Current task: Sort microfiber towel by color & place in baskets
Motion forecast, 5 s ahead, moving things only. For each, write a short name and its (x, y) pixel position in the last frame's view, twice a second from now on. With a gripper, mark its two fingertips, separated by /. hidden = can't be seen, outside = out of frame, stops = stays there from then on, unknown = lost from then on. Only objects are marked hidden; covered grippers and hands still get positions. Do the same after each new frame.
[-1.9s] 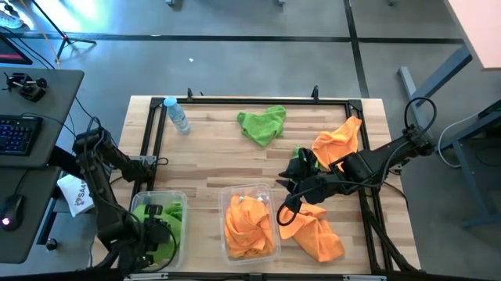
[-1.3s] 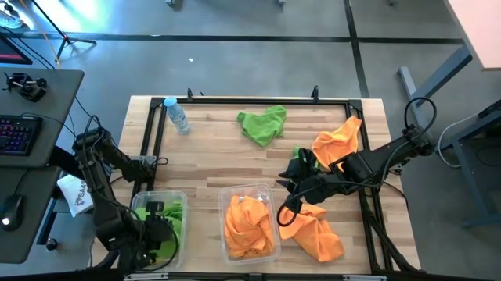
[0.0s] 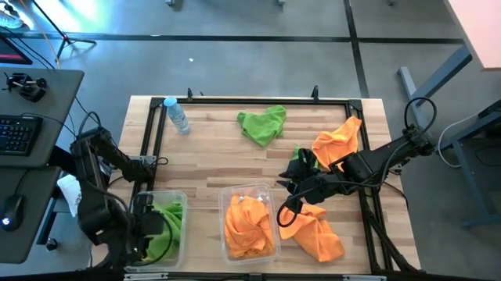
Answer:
robot's left gripper: (155, 221)/(153, 237) (172, 210)/(172, 222) (187, 184)/(187, 184) (196, 162)/(196, 162) (207, 141)/(207, 141) (210, 141)/(210, 141) (215, 138)/(215, 138) (218, 140)/(218, 140) stops
robot's right gripper: (277, 182)/(279, 177) (277, 181)/(279, 176) (276, 176)/(279, 172) (273, 161)/(276, 157) (300, 138)/(307, 137) (319, 138)/(327, 139) (322, 140)/(329, 142) (316, 138)/(317, 138) (317, 127)/(317, 127) (312, 139)/(320, 141) (315, 137)/(318, 138)

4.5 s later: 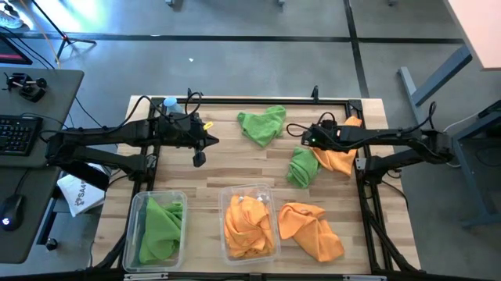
orange microfiber towel: (337, 146) (337, 146) (316, 139) (290, 138) (269, 153) (275, 200) (258, 217) (243, 221) (246, 223) stops
robot's left gripper: (219, 141)/(219, 141) (219, 140)/(219, 140) (218, 143)/(218, 143) (214, 155)/(214, 155) (214, 162)/(214, 162) (213, 167)/(213, 167) (209, 177)/(209, 177) stops
robot's right gripper: (312, 139)/(320, 141) (315, 137)/(318, 138) (304, 118)/(304, 118) (294, 108)/(294, 108) (279, 125)/(279, 125) (273, 179)/(273, 179) (257, 204)/(257, 204) (241, 209)/(241, 209) (252, 214)/(252, 214) (248, 220)/(248, 220) (247, 223)/(247, 223)

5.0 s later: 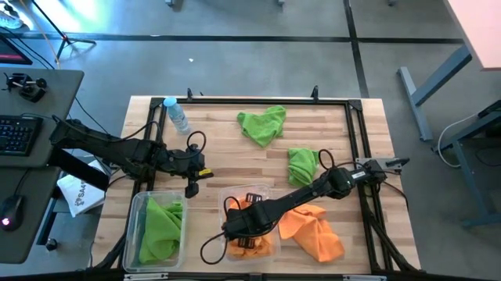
robot's left gripper: (213, 176)/(213, 176) (213, 176)/(213, 176) (213, 176)/(213, 176) (213, 176)/(213, 176) (215, 172)/(215, 172) (224, 147)/(224, 148) (237, 131)/(240, 137) (253, 124)/(258, 128) (258, 136)/(262, 139) (258, 138)/(262, 141) (261, 149)/(262, 150)
robot's right gripper: (247, 223)/(247, 223) (246, 228)/(248, 220) (249, 229)/(252, 219) (273, 211)/(273, 211) (289, 194)/(289, 194) (289, 173)/(289, 173) (301, 162)/(301, 162) (310, 145)/(310, 145) stops

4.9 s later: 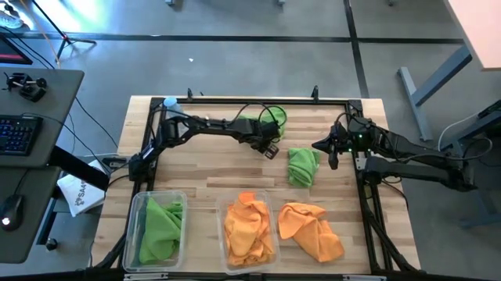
green microfiber towel: (263, 126) (273, 130) (249, 127) (233, 126) (226, 126) (227, 125) (227, 120) (207, 126) (202, 158) (186, 198) (160, 236)
green microfiber towel: (303, 166) (303, 166) (283, 164) (261, 162) (248, 160) (248, 160) (258, 157) (280, 152) stops
robot's left gripper: (259, 148)/(262, 150) (266, 136)/(266, 136) (244, 106)/(245, 106) (213, 113)/(213, 113) (214, 109)/(214, 109) (214, 107)/(214, 107) (210, 105)/(210, 105) (190, 108)/(190, 108) (186, 142)/(186, 142) (173, 183)/(173, 183) (134, 232)/(134, 232)
robot's right gripper: (312, 145)/(312, 145) (312, 145)/(312, 145) (312, 145)/(312, 145) (305, 143)/(305, 143) (286, 154)/(286, 154) (265, 158)/(265, 158) (271, 161)/(271, 161) (309, 156)/(309, 156) (315, 156)/(315, 156) (313, 157)/(313, 157) (312, 160)/(312, 160)

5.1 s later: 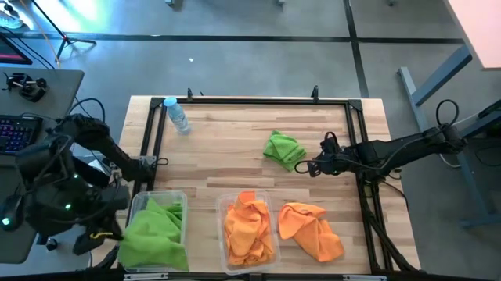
green microfiber towel: (153, 243) (154, 240) (160, 238) (160, 236) (161, 235) stops
robot's left gripper: (124, 237)/(124, 237) (136, 220)/(136, 220) (154, 229)/(154, 229) (164, 227)/(164, 227) (159, 227)/(160, 234) (159, 213)/(161, 219) (188, 188)/(190, 194) (212, 165)/(214, 169) (213, 160)/(215, 164) (214, 162)/(217, 166) (216, 171)/(218, 175)
robot's right gripper: (312, 160)/(312, 160) (311, 159)/(311, 159) (309, 159)/(309, 159) (309, 159)/(309, 159) (309, 159)/(309, 159) (309, 159)/(309, 159) (312, 168)/(312, 168) (312, 191)/(312, 191) (318, 203)/(318, 203) (314, 219)/(311, 211) (311, 229)/(307, 220)

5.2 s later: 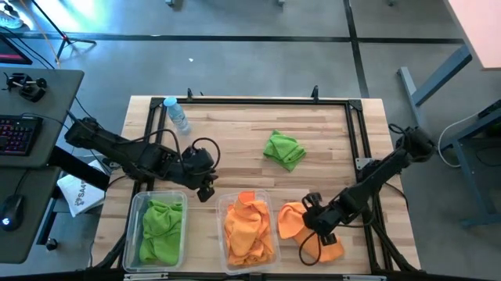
orange microfiber towel: (311, 231) (309, 225) (294, 197) (295, 197) (270, 213) (250, 223) (253, 225) (255, 227) (253, 230) stops
robot's left gripper: (216, 172)/(218, 177) (214, 178)/(215, 183) (213, 181)/(214, 186) (213, 181)/(214, 187) (213, 181)/(214, 186) (213, 181)/(214, 187) (212, 181)/(212, 186) (209, 185)/(209, 191) stops
robot's right gripper: (309, 228)/(307, 221) (309, 213)/(309, 212) (311, 193)/(311, 193) (319, 168)/(319, 168) (282, 194)/(282, 194) (262, 209)/(262, 209) (238, 214)/(238, 214) (253, 221)/(253, 221) (249, 227)/(249, 227) (244, 232)/(244, 232) (251, 233)/(251, 233)

